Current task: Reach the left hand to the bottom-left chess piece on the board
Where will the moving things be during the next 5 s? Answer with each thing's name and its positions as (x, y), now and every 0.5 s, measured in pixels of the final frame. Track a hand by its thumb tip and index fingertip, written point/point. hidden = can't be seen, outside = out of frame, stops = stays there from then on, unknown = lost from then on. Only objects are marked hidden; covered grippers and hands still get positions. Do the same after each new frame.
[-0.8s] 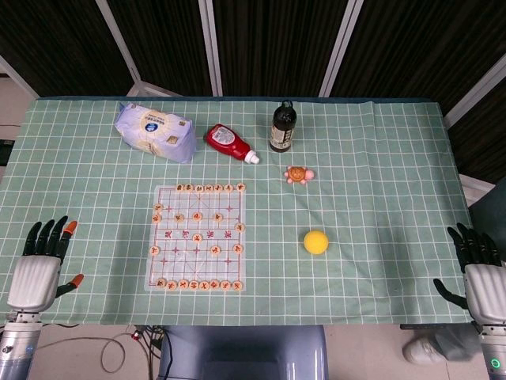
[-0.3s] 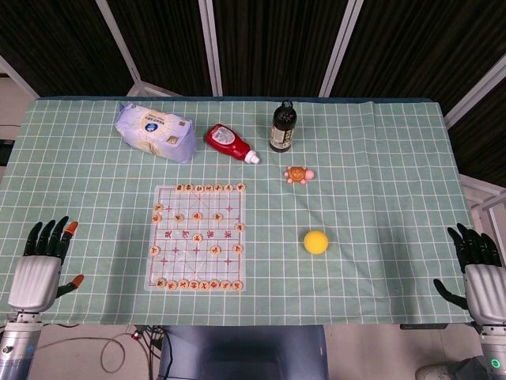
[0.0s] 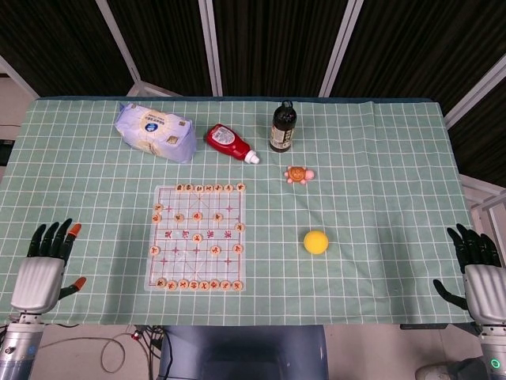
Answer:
left robot hand: (85, 279)/(80, 225) (91, 284)/(90, 230) (111, 284)/(121, 239) (142, 291)/(149, 267) (155, 292)/(161, 271) (167, 293)/(172, 275) (170, 293)/(174, 277) (171, 291)/(175, 278) (171, 290)/(174, 278) (169, 288)/(173, 276) (163, 287)/(166, 275)

